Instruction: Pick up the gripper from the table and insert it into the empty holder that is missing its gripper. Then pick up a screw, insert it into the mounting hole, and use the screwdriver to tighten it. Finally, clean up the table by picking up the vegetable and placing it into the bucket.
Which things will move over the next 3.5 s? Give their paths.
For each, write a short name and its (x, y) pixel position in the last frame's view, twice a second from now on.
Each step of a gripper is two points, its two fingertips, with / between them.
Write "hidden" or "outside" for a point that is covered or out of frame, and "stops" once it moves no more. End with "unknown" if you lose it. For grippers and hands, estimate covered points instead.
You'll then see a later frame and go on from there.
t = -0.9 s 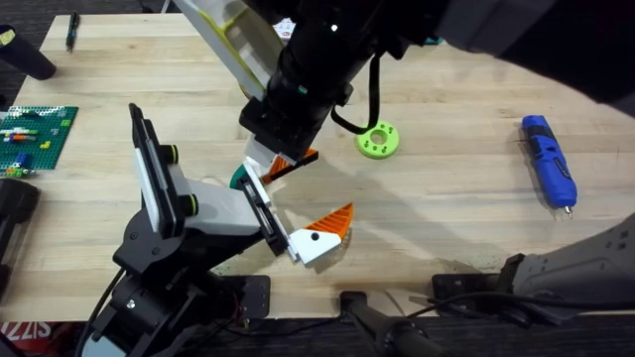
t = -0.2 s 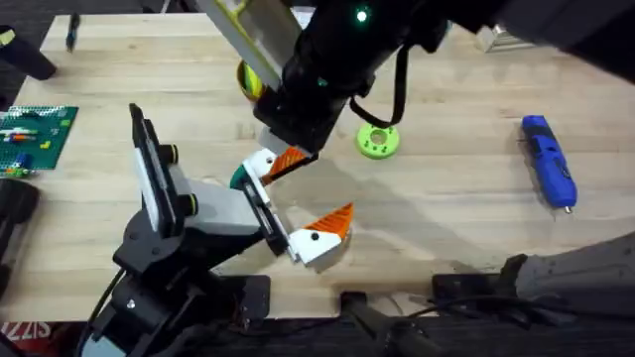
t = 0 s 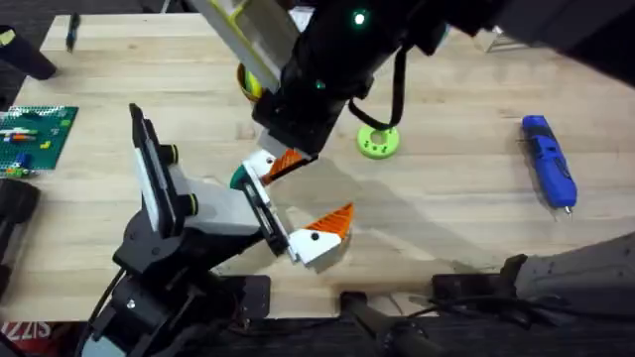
right gripper: (282, 145)/(298, 147) (277, 155)/(292, 157) (275, 159)/(290, 161) (273, 159)/(288, 161) (271, 160)/(286, 162) stops

